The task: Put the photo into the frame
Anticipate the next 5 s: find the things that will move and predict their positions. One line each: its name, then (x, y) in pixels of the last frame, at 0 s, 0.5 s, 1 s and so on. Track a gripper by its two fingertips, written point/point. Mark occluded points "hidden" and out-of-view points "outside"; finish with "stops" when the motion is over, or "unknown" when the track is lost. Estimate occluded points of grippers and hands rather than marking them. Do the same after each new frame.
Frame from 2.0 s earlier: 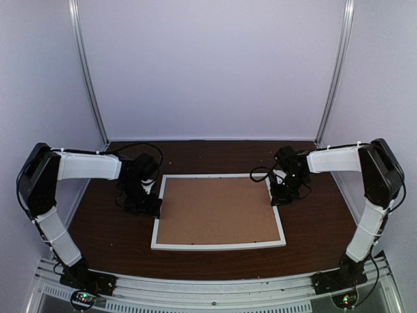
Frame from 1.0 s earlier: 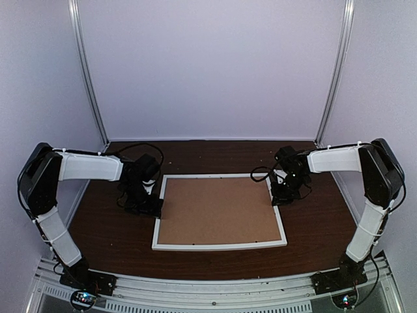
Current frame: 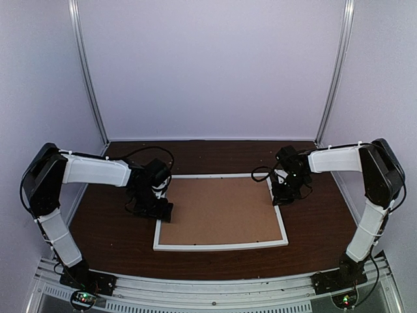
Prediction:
robot's left gripper: (149, 217)/(170, 221) (150, 212)/(164, 213) (159, 210)/(165, 209) stops
robot's right gripper: (275, 204)/(277, 204) (274, 204)/(278, 204) (275, 204)/(283, 204) (278, 188)/(288, 188) (275, 185)/(285, 184) (273, 188)/(283, 187) (270, 189)/(280, 188) (264, 191)/(274, 190) (265, 189)/(276, 188) (279, 206)/(290, 204) (279, 211)/(290, 210)

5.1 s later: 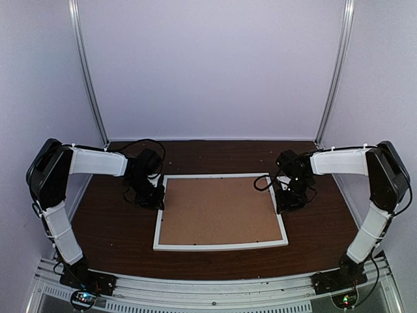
white picture frame with sunset photo: (220, 211) (220, 211) (220, 211) (220, 211) (220, 211) (216, 210) (212, 210) (204, 209) (196, 211) stops
robot's left gripper: (158, 209)/(163, 209) (158, 209)/(163, 209) (158, 208)/(163, 208) (157, 208)/(166, 207) (150, 196)/(171, 195) (165, 194)/(183, 198) (205, 221)/(217, 244) (219, 226)/(222, 254) (219, 223)/(220, 251) (207, 223)/(214, 252) (202, 223)/(210, 252)
robot's right gripper: (278, 213)/(289, 211) (276, 213)/(287, 211) (272, 215)/(283, 213) (272, 212)/(283, 210) (276, 225)/(287, 224) (277, 224)/(281, 224) (273, 220)/(276, 220) (266, 215)/(269, 216) (264, 211)/(268, 212) (252, 221)/(264, 221) (254, 224)/(258, 223)

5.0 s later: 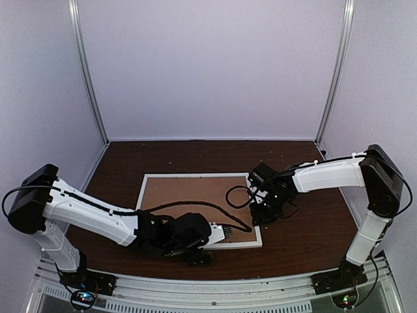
white picture frame with sunset photo: (196, 211) (200, 211) (205, 210) (205, 211) (206, 209) (208, 197) (210, 185) (198, 162) (183, 158) (174, 168) (181, 175)
robot's left gripper: (202, 223)/(210, 252) (206, 229)/(211, 258) (223, 226)/(224, 255) (229, 231)/(229, 248) (230, 235)/(230, 243) (227, 225)/(227, 232) (236, 194)/(236, 197) (227, 147)/(229, 153) (180, 133)/(181, 138) (172, 136)/(173, 141) (181, 137)/(181, 142)
robot's right gripper: (254, 224)/(258, 223) (261, 220)/(264, 219) (268, 214)/(271, 214) (268, 216)/(271, 215) (268, 215)/(271, 215) (274, 191)/(286, 190) (294, 164)/(306, 164) (306, 151)/(318, 151) (300, 144)/(314, 143) (268, 157)/(274, 143) (255, 164)/(258, 144)

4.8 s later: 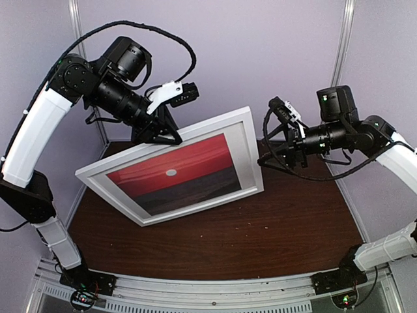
white picture frame with sunset photo: (180, 172) (183, 180) (188, 182) (197, 177) (209, 179) (214, 183) (209, 191) (209, 194) stops
robot's left gripper: (179, 137)/(180, 141) (182, 138)/(182, 142) (184, 141)/(183, 145) (175, 116)/(188, 136) (127, 93)/(153, 110) (142, 115)/(166, 133) (146, 127)/(169, 145) (146, 130)/(170, 148) (130, 140)/(155, 151) (104, 172)/(128, 175) (102, 172)/(126, 174)
robot's right gripper: (258, 162)/(262, 143) (250, 163)/(251, 152) (254, 167)/(255, 163) (258, 160)/(260, 158) (268, 157)/(270, 158) (265, 171)/(266, 173) (259, 179)/(260, 181) (263, 180)/(267, 187) (287, 158)/(304, 164) (299, 159)/(322, 158) (313, 159)/(336, 158)

